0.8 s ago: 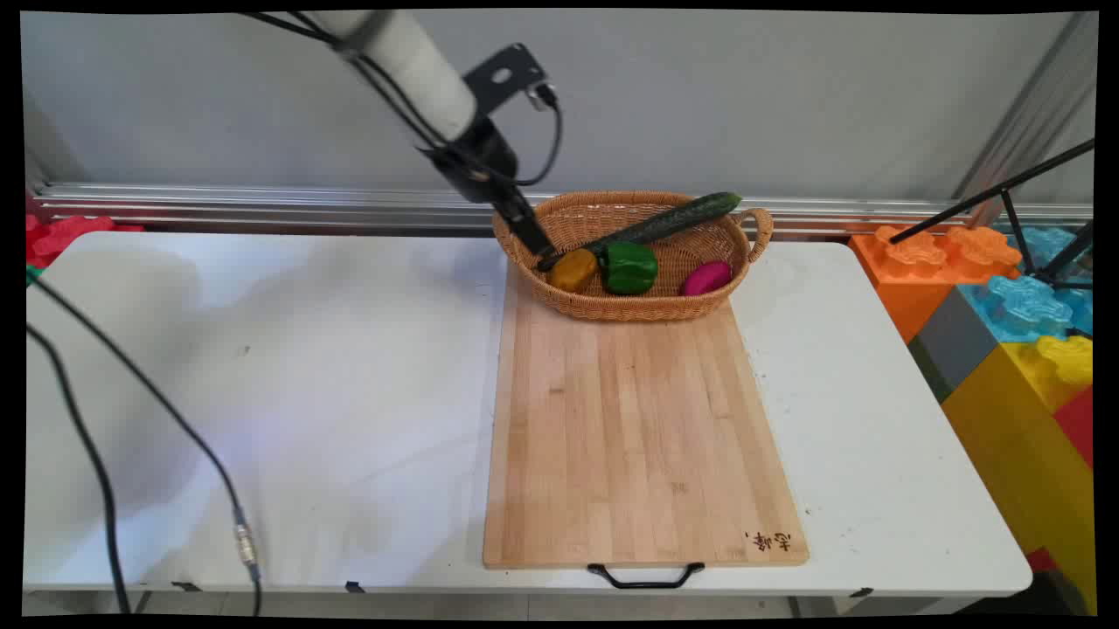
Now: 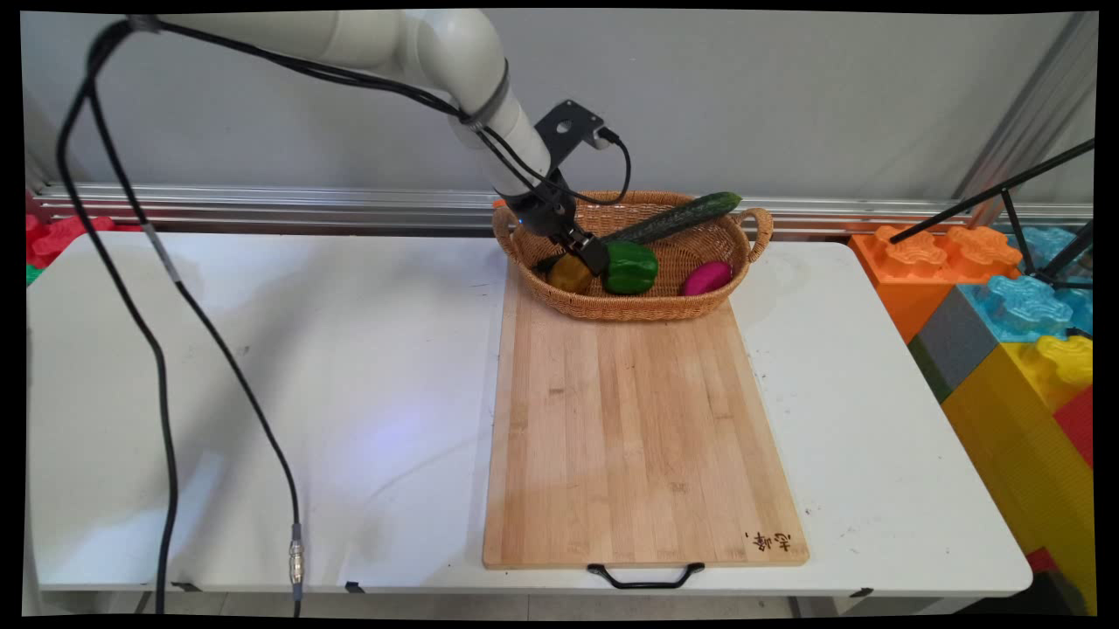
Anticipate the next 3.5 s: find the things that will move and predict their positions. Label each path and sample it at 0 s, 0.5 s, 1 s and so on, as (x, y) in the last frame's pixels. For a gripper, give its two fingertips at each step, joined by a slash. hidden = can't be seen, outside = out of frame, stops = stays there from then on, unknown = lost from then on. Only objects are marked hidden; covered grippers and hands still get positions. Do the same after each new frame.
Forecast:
yellow potato: (572, 271) (571, 271) (576, 256) (593, 234) (623, 276) (652, 318) (666, 352) (666, 372)
robot gripper: (600, 273)/(566, 241) (591, 277)/(564, 253) (592, 263)/(569, 244) (611, 240)/(588, 220) (641, 286)/(617, 263) (671, 333)/(646, 305) (682, 373)/(659, 340) (687, 398)/(656, 355)

